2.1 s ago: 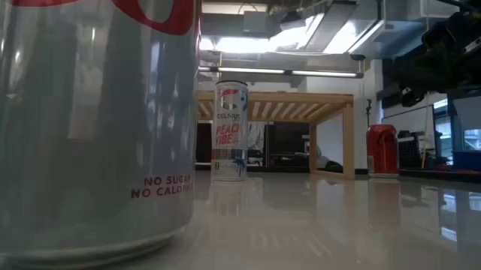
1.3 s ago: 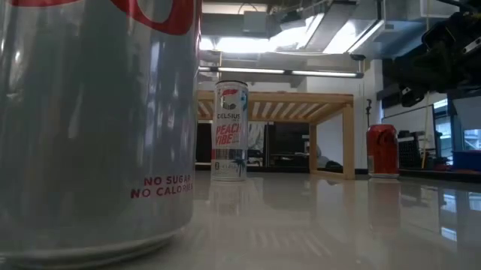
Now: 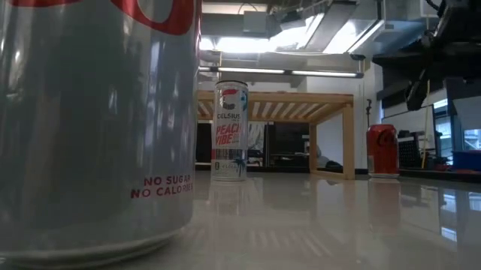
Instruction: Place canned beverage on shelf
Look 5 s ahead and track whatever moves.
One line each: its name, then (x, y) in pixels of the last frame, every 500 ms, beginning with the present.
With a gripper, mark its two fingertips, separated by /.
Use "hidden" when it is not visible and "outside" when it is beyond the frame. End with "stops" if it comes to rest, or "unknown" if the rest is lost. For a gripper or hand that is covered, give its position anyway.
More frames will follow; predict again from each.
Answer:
robot's left gripper: outside outside outside outside (137, 58)/(149, 56) (132, 70)/(144, 70) (124, 79)/(145, 79) (112, 102)/(132, 106) (96, 110)/(111, 121) (91, 121)/(107, 134) (94, 129)/(110, 138)
robot's right gripper: (372, 60)/(372, 60) (379, 37)/(379, 37) (367, 37)/(367, 37) (354, 44)/(354, 44) (351, 47)/(351, 47) stops

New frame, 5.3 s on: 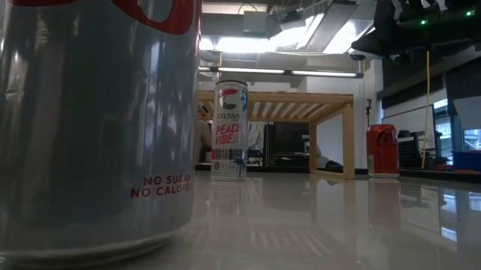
red soda can: hidden hidden hidden hidden (189, 49) (193, 49) (192, 45) (194, 39) (202, 33) (199, 32) (196, 32)
robot's left gripper: (99, 134)/(117, 139) (101, 134)/(115, 137) (115, 100)/(127, 102) (140, 63)/(152, 60) (167, 39)/(180, 29) (182, 46)/(196, 36) (173, 46)/(184, 35) (177, 35)/(184, 22) (190, 31)/(194, 18) (192, 28)/(197, 15) (196, 27)/(201, 15)
robot's right gripper: (350, 47)/(350, 47) (350, 47)/(350, 47) (349, 50)/(349, 50) (348, 54)/(348, 54) (345, 59)/(345, 59) (344, 62)/(344, 62) (342, 53)/(342, 53) (285, 26)/(285, 26) (234, 15)/(234, 15) (218, 29)/(218, 29) (212, 38)/(212, 38)

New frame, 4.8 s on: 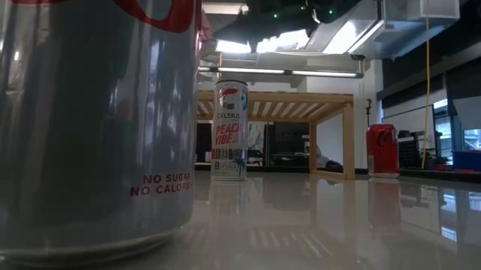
red soda can: (198, 32) (193, 32) hidden (189, 63) stops
robot's left gripper: (194, 27)/(199, 15) (194, 30)/(200, 20) (185, 61)/(196, 55) (187, 75)/(200, 70) (187, 76)/(201, 71) (189, 64)/(204, 56) (188, 28)/(200, 13) outside outside outside outside
robot's right gripper: (214, 37)/(214, 37) (212, 40)/(212, 40) (256, 28)/(256, 28) (258, 37)/(258, 37) (258, 37)/(258, 37) (259, 36)/(259, 36) (282, 15)/(282, 15) (360, 8)/(360, 8) (436, 7)/(435, 18) outside outside

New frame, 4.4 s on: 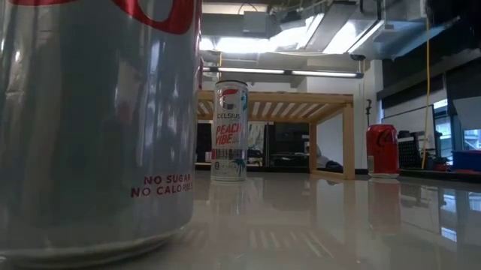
red Star Wars Coca-Cola can: hidden hidden hidden hidden hidden hidden hidden hidden hidden (468, 110) (435, 116)
robot's left gripper: outside outside outside outside outside outside outside outside outside (187, 7)/outside outside
robot's right gripper: outside outside outside outside outside outside outside outside outside outside/(451, 87) (426, 85)/(401, 96)

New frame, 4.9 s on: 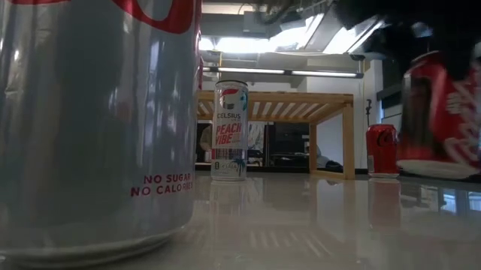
red Star Wars Coca-Cola can: (441, 115) (409, 121) (377, 126) (344, 132) (344, 132) (344, 131) (341, 112) (268, 24) hidden hidden hidden
robot's left gripper: (175, 6)/outside outside outside outside outside outside outside outside outside stops
robot's right gripper: (448, 83)/(417, 95) (359, 98)/(350, 108) (353, 62)/(337, 89) outside/(360, 42) (409, 68)/(395, 106) (358, 125)/(354, 141) (313, 113)/(316, 130) outside/(250, 10) (198, 2)/(213, 19) (173, 43)/(189, 57) (168, 54)/(185, 66)

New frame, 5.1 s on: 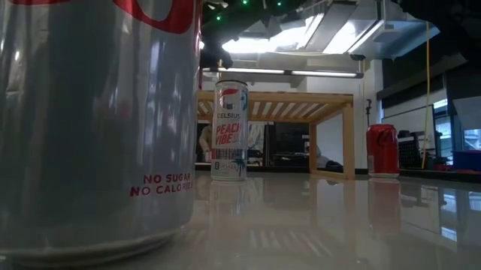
robot's right gripper: (169, 54)/(185, 66) (168, 51)/(188, 66) (179, 35)/(198, 50) (179, 46)/(199, 59) (187, 20)/(204, 34) (207, 21)/(222, 31) (218, 47)/(231, 57) (196, 57)/(213, 68) (190, 60)/(203, 69) (179, 50)/(194, 61) (171, 62)/(187, 70)

